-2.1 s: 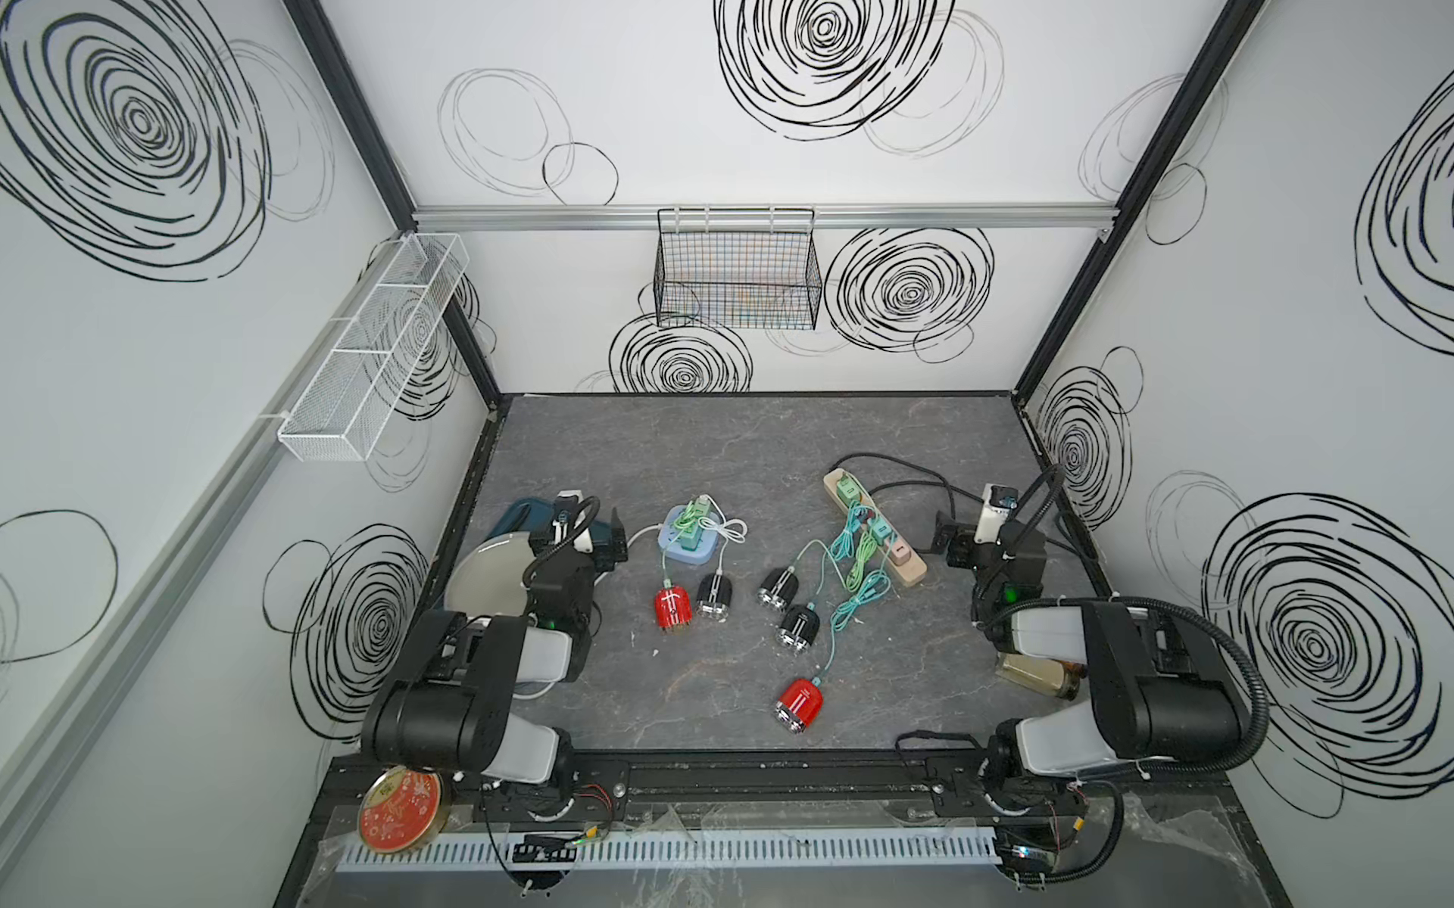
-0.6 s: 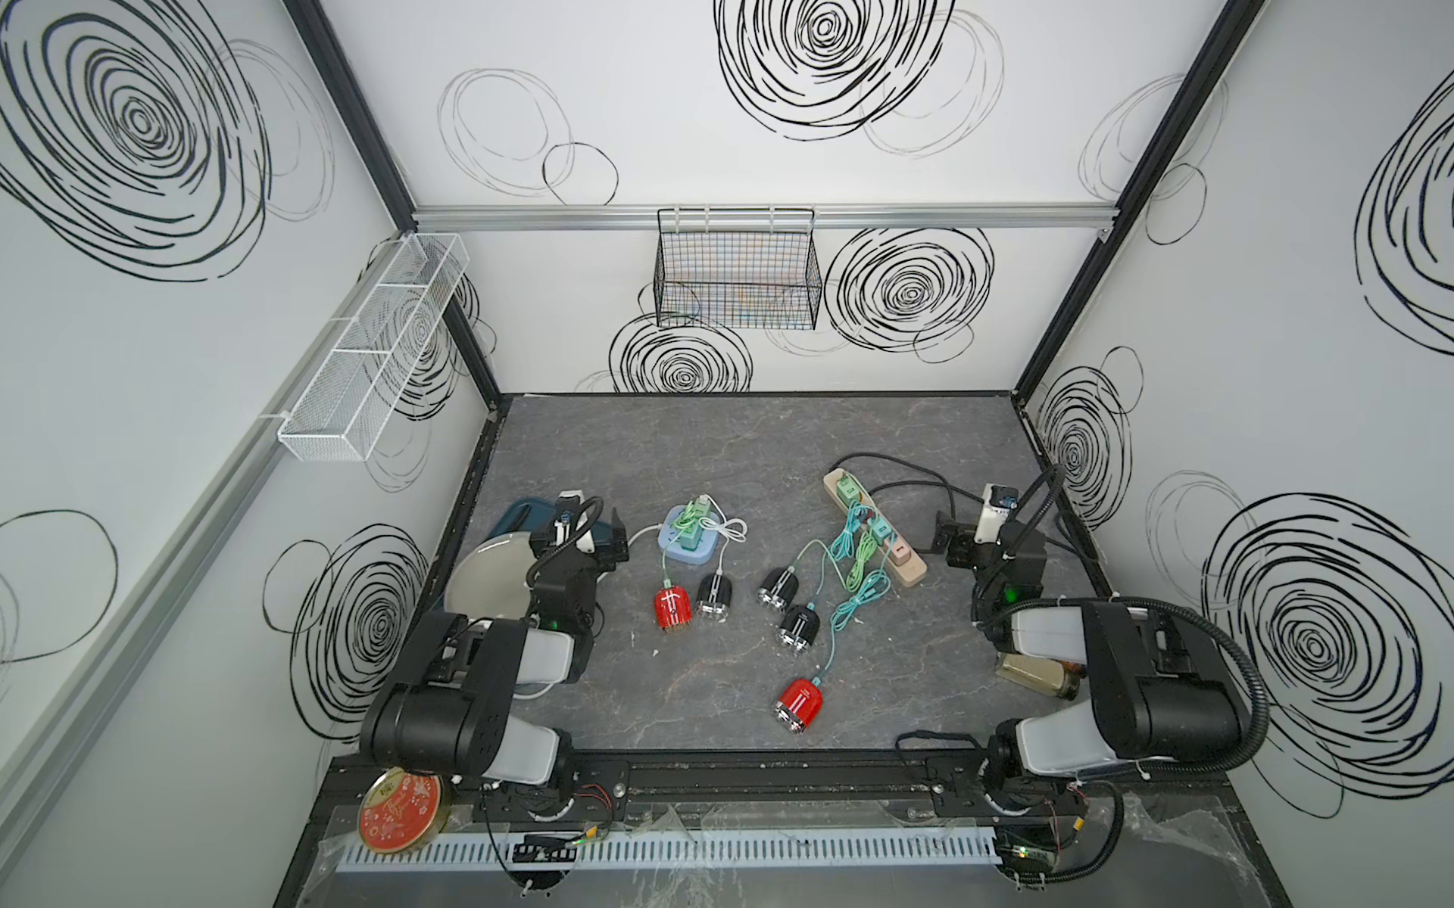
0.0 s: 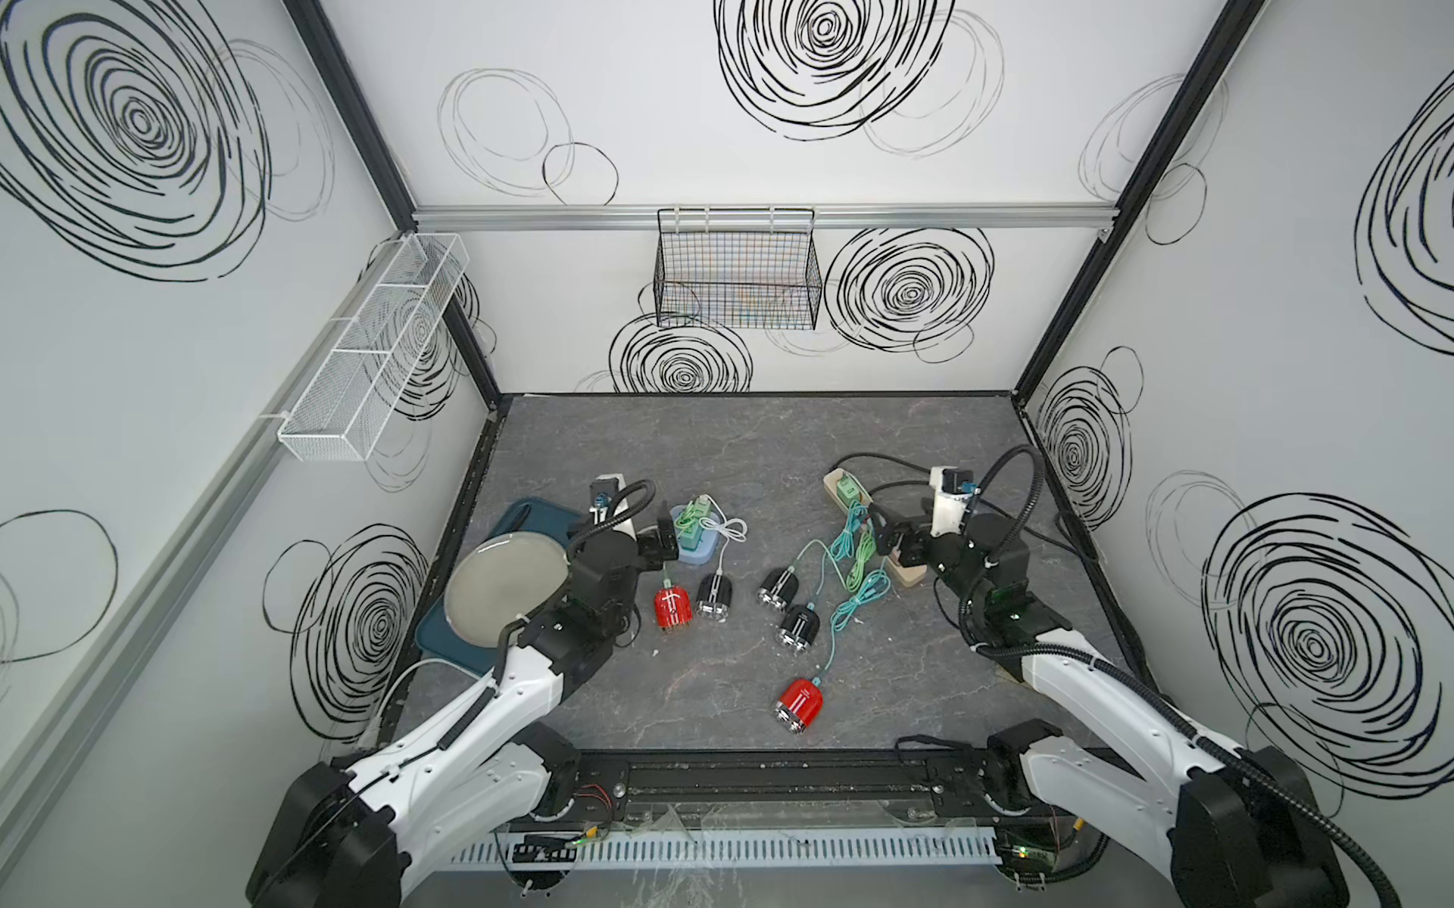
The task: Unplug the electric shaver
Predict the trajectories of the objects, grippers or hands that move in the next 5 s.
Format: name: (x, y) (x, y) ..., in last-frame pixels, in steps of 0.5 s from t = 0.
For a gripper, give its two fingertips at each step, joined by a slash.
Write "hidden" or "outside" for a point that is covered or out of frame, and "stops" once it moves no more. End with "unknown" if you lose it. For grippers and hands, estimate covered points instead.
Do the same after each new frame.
red electric shaver: (672, 606) (672, 606) hidden hidden hidden hidden hidden hidden hidden hidden (704, 612)
robot's left gripper: (600, 508)/(662, 502) (625, 584)/(681, 575) (649, 589)/(701, 581) (651, 596)/(698, 588) (646, 600)/(689, 593) (645, 605)/(695, 595) (655, 609)/(698, 604) (654, 611)/(697, 610) (657, 613)/(699, 613) (664, 616)/(698, 617) (689, 605)/(722, 613)
robot's right gripper: (872, 506)/(923, 501) (816, 551)/(860, 543) (821, 557)/(866, 550) (830, 557)/(876, 552) (831, 564)/(877, 560) (834, 567)/(880, 564) (836, 565)/(882, 563) (836, 567)/(881, 567) (834, 571)/(881, 571) (832, 575)/(877, 575) (793, 546)/(818, 545)

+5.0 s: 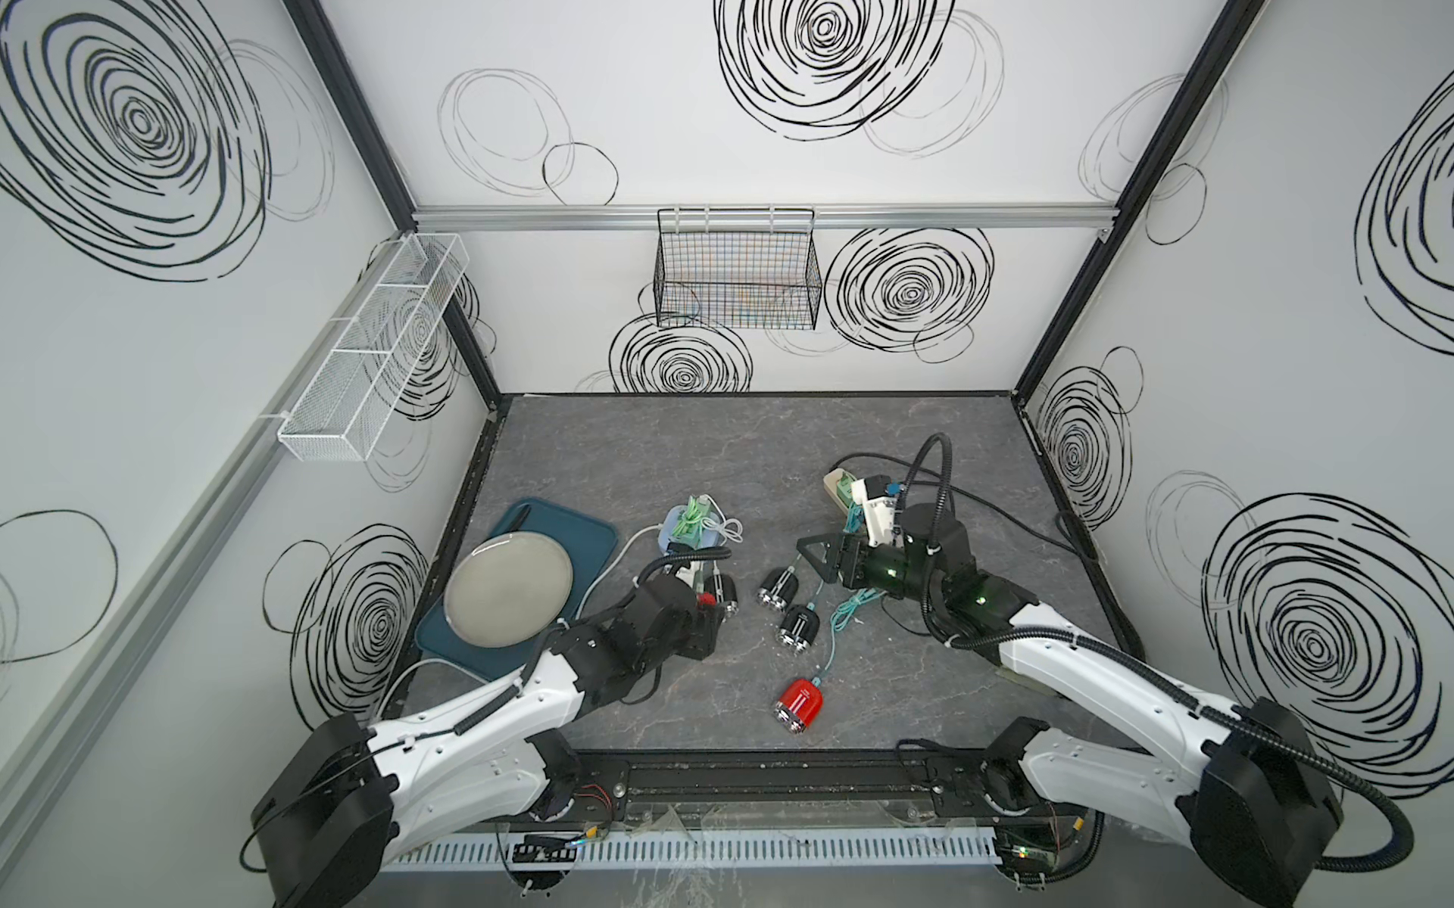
red electric shaver: (704, 611) (704, 633) (696, 638) (693, 638) (691, 638) (694, 635) (699, 633) (702, 631) stops
robot's right gripper: (797, 547)/(824, 546) (734, 566)/(743, 563) (690, 602)/(701, 598) (676, 607)/(686, 603) (676, 614)/(681, 612) (683, 606)/(685, 605) (686, 604)/(688, 603) (692, 600)/(694, 599) (692, 597)/(695, 596) stops

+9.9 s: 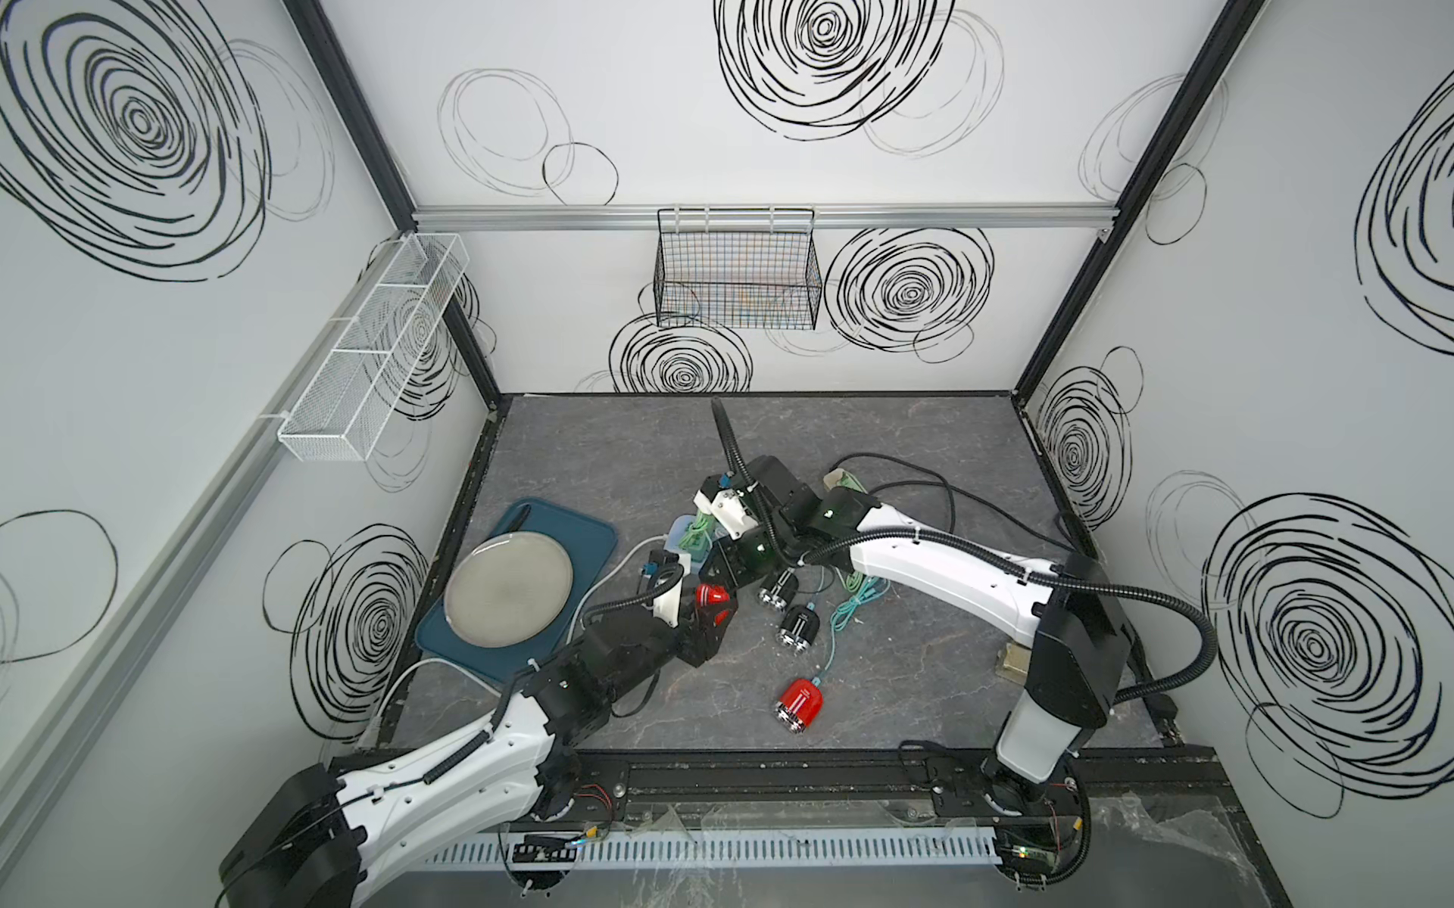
red electric shaver: (713, 604) (715, 609) (717, 613) (703, 657) (682, 651) hidden hidden (652, 665) stops
blue power socket: (693, 545) (694, 546) (695, 547) (715, 564) (725, 570) stops
green charger with green cable: (700, 536) (701, 536) (702, 536) (717, 543) (727, 545) stops
robot's left gripper: (708, 597)/(736, 608) (708, 596)/(736, 607) (710, 597)/(738, 608) (695, 651)/(724, 665) (663, 651)/(696, 655) (633, 665)/(668, 663) (631, 665)/(670, 662) (637, 642)/(685, 639) (635, 587)/(680, 583) (704, 533)/(750, 545) (708, 541)/(744, 552)
robot's right gripper: (705, 571)/(707, 570) (706, 571)/(708, 569) (707, 571)/(709, 570) (715, 518)/(717, 517) (710, 551)/(712, 550) (707, 566)/(709, 565) (707, 566)/(709, 565) (706, 567)/(714, 563) (716, 593)/(741, 583) (781, 586)/(811, 579) (806, 579)/(837, 576)

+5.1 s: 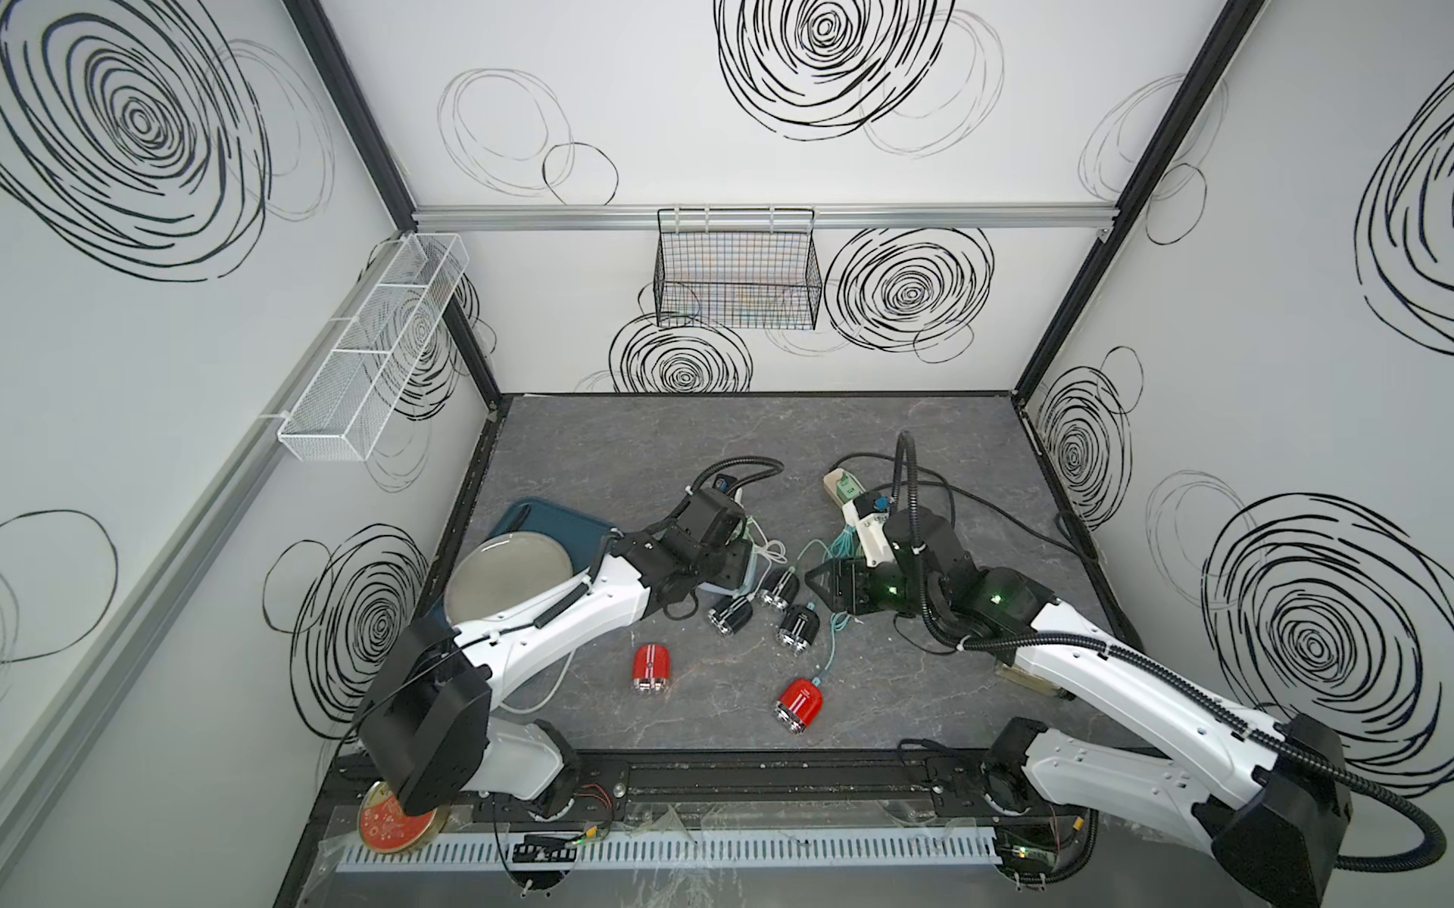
blue power socket: (727, 567) (730, 570) (732, 569) (728, 567) (718, 560) (711, 554) (709, 549) (709, 549) (713, 558) (706, 552) (702, 552)
green charger with green cable: (732, 536) hidden hidden hidden hidden (686, 513) (684, 511) (679, 508) (677, 506) (672, 533) (668, 574)
black shaver with white cable: (729, 613) (729, 613) (729, 613) (729, 612) (729, 603) (729, 594) (729, 590) (729, 586) stops
robot's left gripper: (709, 542)/(745, 553) (720, 545)/(749, 553) (719, 545)/(744, 552) (721, 546)/(737, 550) (693, 540)/(709, 541) (694, 534)/(709, 532) (691, 531)/(705, 529) (689, 529)/(704, 527) (688, 526)/(702, 524) (668, 552)/(684, 552) (645, 586)/(662, 586)
robot's right gripper: (805, 580)/(836, 576) (803, 583)/(833, 580) (792, 581)/(821, 579) (784, 573)/(810, 574) (746, 551)/(766, 563) (718, 540)/(735, 556) (713, 542)/(728, 560) (716, 539)/(724, 550) (727, 549)/(736, 560) (717, 543)/(727, 554) (713, 544)/(723, 553)

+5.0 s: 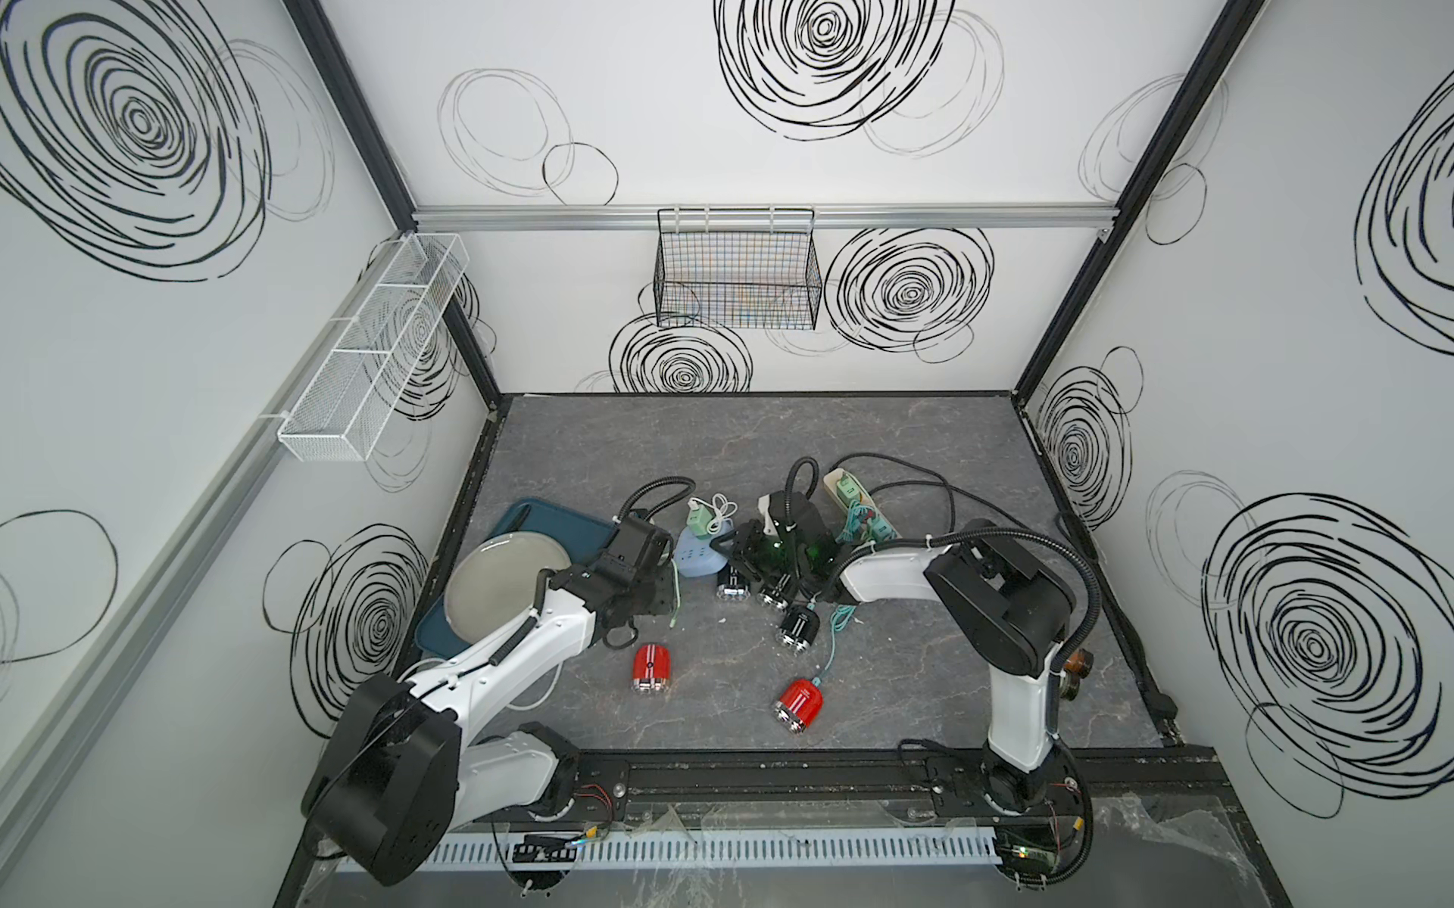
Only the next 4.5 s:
green charger with green cable: (668, 574) (661, 599) (670, 604) (654, 606) stops
robot's left gripper: (645, 586)/(662, 586) (619, 606)/(637, 606) (620, 606)/(660, 611) (608, 587)/(648, 580) (654, 578)/(687, 574) (716, 576)/(752, 581) (734, 570)/(769, 580) (729, 569)/(763, 579) stops
robot's right gripper: (713, 544)/(723, 553) (713, 543)/(722, 553) (710, 544)/(719, 554) (693, 537)/(711, 554) (716, 544)/(735, 555) (772, 551)/(791, 557) (812, 561)/(831, 567) stops

